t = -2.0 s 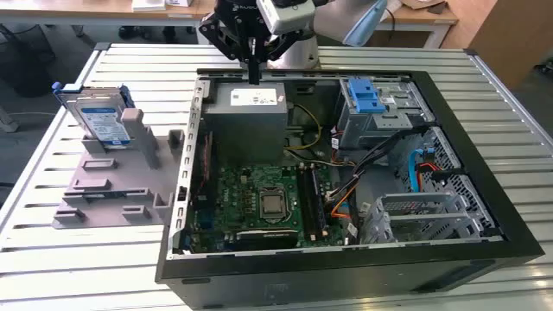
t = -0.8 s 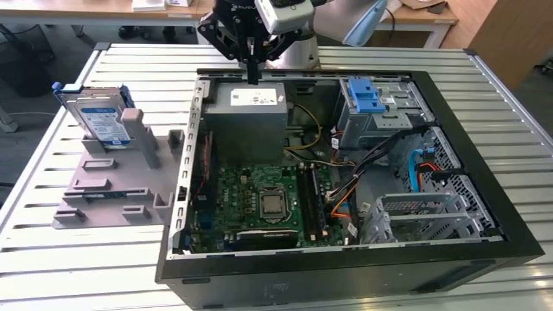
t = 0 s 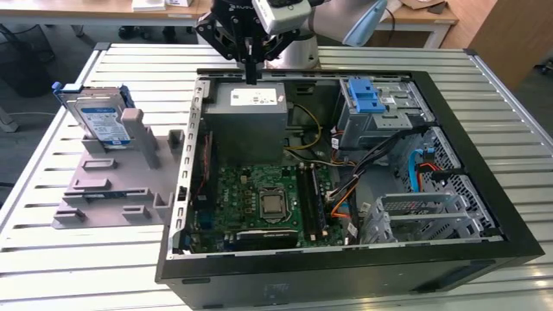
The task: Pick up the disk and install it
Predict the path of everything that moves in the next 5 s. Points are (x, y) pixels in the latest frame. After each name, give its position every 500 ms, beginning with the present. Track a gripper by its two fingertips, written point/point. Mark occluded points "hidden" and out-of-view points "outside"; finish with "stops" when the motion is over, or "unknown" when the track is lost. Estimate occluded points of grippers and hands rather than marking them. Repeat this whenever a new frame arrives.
black robot gripper: (249, 84)/(254, 84) (247, 84)/(252, 84) (245, 84)/(250, 84) (244, 84)/(249, 84) (242, 84)/(247, 84) (241, 84)/(247, 84) (240, 84)/(246, 84) (239, 84)/(244, 84) (236, 83)/(241, 83) (233, 83)/(238, 83) (230, 82)/(236, 82)

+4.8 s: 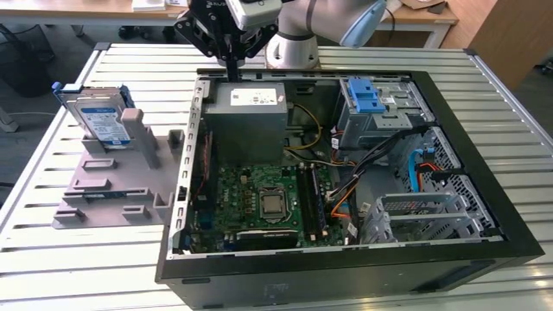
black robot gripper: (231, 82)/(236, 82) (230, 82)/(235, 82) (230, 81)/(235, 81) (229, 81)/(234, 81) (227, 82)/(232, 82) (224, 82)/(229, 82) (220, 81)/(226, 81) (220, 81)/(225, 81) (218, 81)/(224, 81) (216, 81)/(221, 81) (212, 81)/(217, 81)

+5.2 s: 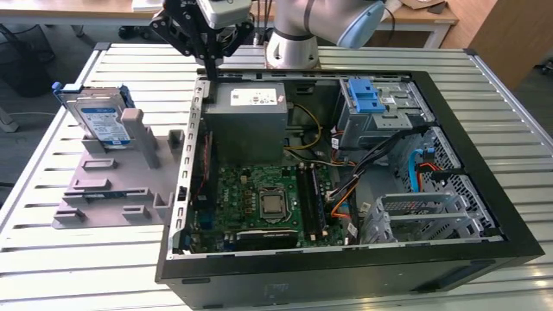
black robot gripper: (210, 80)/(215, 80) (206, 79)/(211, 79) (201, 79)/(206, 79) (200, 78)/(205, 78) (198, 78)/(203, 78) (196, 78)/(201, 78) (193, 77)/(199, 77) (189, 77)/(194, 77) (184, 76)/(190, 76) (180, 75)/(185, 75) (176, 75)/(181, 75)

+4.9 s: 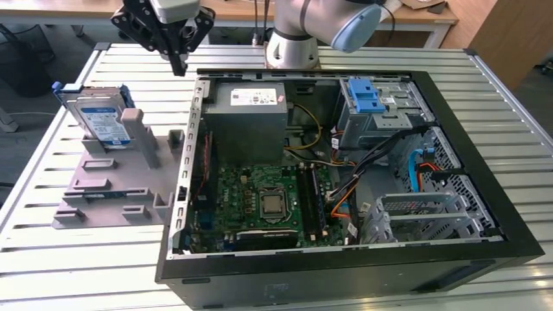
black robot gripper: (177, 75)/(182, 75) (173, 75)/(178, 75) (168, 75)/(174, 75) (165, 75)/(170, 75) (162, 75)/(167, 75) (159, 75)/(164, 75) (156, 74)/(162, 74) (155, 74)/(160, 74) (152, 74)/(157, 74) (148, 73)/(153, 73) (143, 73)/(148, 73)

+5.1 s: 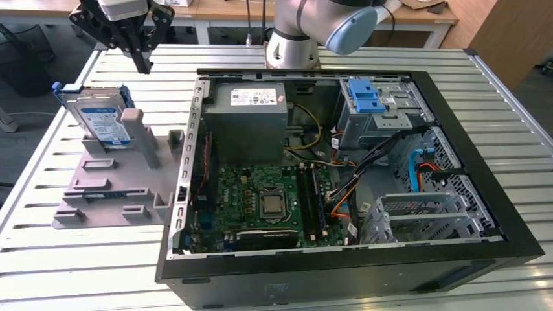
black robot gripper: (142, 73)/(147, 73) (137, 73)/(142, 73) (134, 73)/(139, 73) (133, 73)/(138, 73) (132, 73)/(137, 73) (128, 73)/(133, 73) (123, 73)/(128, 73) (118, 73)/(123, 73) (114, 73)/(119, 73) stops

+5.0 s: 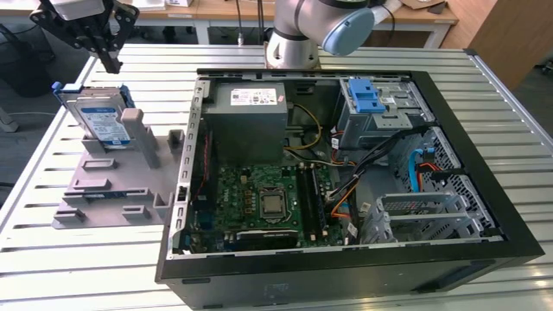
black robot gripper: (111, 73)/(116, 73) (105, 73)/(110, 73) (101, 74)/(106, 74) (98, 76)/(104, 76) (96, 78)/(101, 78) (93, 79)/(98, 79) (91, 80)/(96, 80) (88, 81)/(93, 81) (84, 81)/(89, 81) stops

